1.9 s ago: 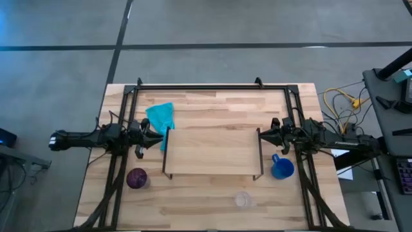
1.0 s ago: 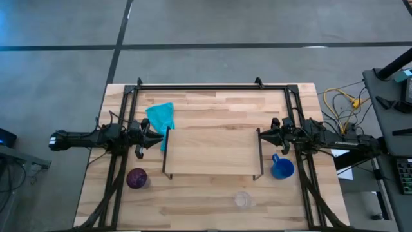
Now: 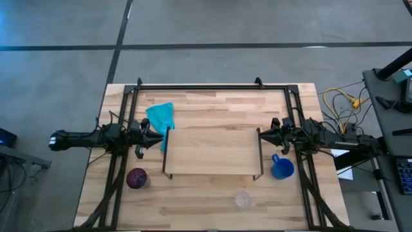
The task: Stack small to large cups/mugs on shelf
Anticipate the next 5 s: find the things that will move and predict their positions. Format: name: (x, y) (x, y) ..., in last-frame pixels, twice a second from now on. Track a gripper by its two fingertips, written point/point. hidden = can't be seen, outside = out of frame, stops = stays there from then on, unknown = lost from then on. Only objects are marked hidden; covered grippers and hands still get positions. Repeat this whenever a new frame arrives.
robot's left gripper: (164, 138)/(163, 140) (164, 138)/(163, 140) (164, 138)/(163, 140) (163, 136)/(163, 138) (162, 135)/(161, 137) (173, 125)/(173, 128) (190, 125)/(190, 128) (191, 119)/(191, 123) (176, 115)/(176, 118) (168, 116)/(167, 119) (174, 118)/(174, 121)
robot's right gripper: (260, 136)/(259, 134) (260, 135)/(259, 133) (260, 130)/(260, 129) (260, 130)/(260, 129) (280, 125)/(278, 124) (275, 125)/(274, 123) (272, 142)/(271, 139) (258, 167)/(258, 164) (243, 180)/(244, 176) (235, 196)/(235, 191) (247, 200)/(249, 195)

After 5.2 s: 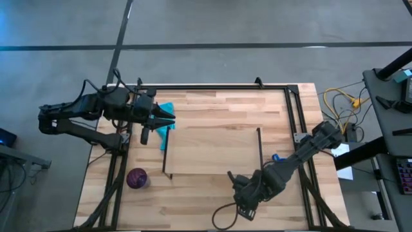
robot's right gripper: (247, 203)/(249, 199) (244, 206)/(247, 203) (243, 210)/(244, 208) (241, 211)/(243, 208) (242, 209)/(243, 207) (242, 207)/(243, 206) (240, 210)/(240, 210) (243, 206)/(243, 206) (242, 192)/(242, 192) (229, 170)/(229, 170) (228, 162)/(228, 162)

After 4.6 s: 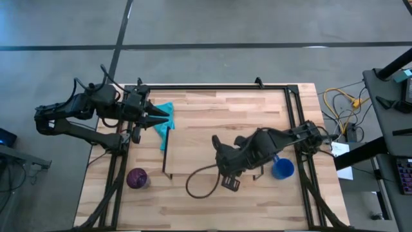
robot's right gripper: (228, 167)/(228, 167) (228, 162)/(228, 162) (235, 162)/(235, 162) (252, 158)/(252, 158) (248, 156)/(248, 156) (247, 156)/(247, 156) (243, 158)/(243, 158) (242, 162)/(243, 161) (242, 162)/(244, 159) (244, 163)/(245, 160) (258, 175)/(258, 172)

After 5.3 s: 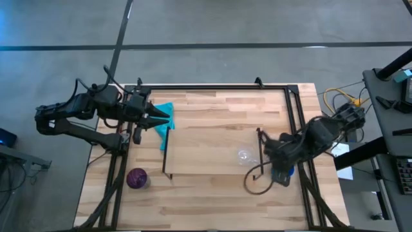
blue mug: (282, 168) (282, 168) (282, 168) (282, 168) (282, 168) (282, 166) (281, 163) (281, 159) stops
robot's left gripper: (169, 117)/(169, 120) (171, 114)/(171, 118) (173, 112)/(173, 116) stops
robot's right gripper: (272, 168)/(273, 165) (283, 162)/(283, 159) (279, 172)/(280, 169) (279, 175)/(280, 173) (284, 181)/(285, 178) (283, 181)/(284, 178) (285, 170)/(286, 167) (286, 169)/(287, 166) (286, 171)/(286, 169) (285, 171)/(286, 167) (285, 169)/(286, 164)

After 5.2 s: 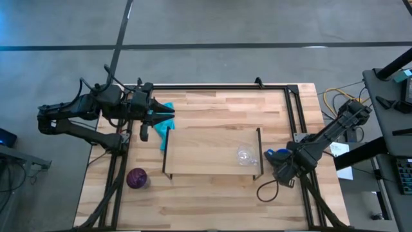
blue mug: (281, 159) (281, 159) (284, 157) (282, 163) (279, 169) (246, 181) (218, 163) (212, 145) (212, 143) (213, 146) (214, 150)
robot's left gripper: (174, 111)/(174, 114) (174, 111)/(174, 114) (174, 111)/(174, 114) (174, 111)/(174, 114) (173, 110)/(173, 114) (170, 110)/(170, 113) (164, 112)/(164, 115) stops
robot's right gripper: (284, 169)/(285, 165) (284, 168)/(285, 164) (285, 166)/(285, 166) (289, 167)/(289, 167) (282, 176)/(282, 176) (251, 189)/(251, 189) (225, 171)/(225, 171) (217, 152)/(217, 152) (216, 148)/(216, 148) (219, 154)/(219, 154) (218, 156)/(218, 156)

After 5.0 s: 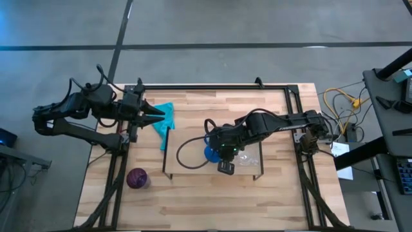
robot's right gripper: (218, 156)/(218, 156) (219, 159)/(219, 159) (223, 157)/(223, 157) (223, 155)/(223, 155) (225, 160)/(225, 160) (224, 157)/(224, 157) (225, 158)/(225, 158) (226, 160)/(226, 160) (226, 160)/(226, 160) (225, 157)/(224, 154) (221, 158)/(221, 153)

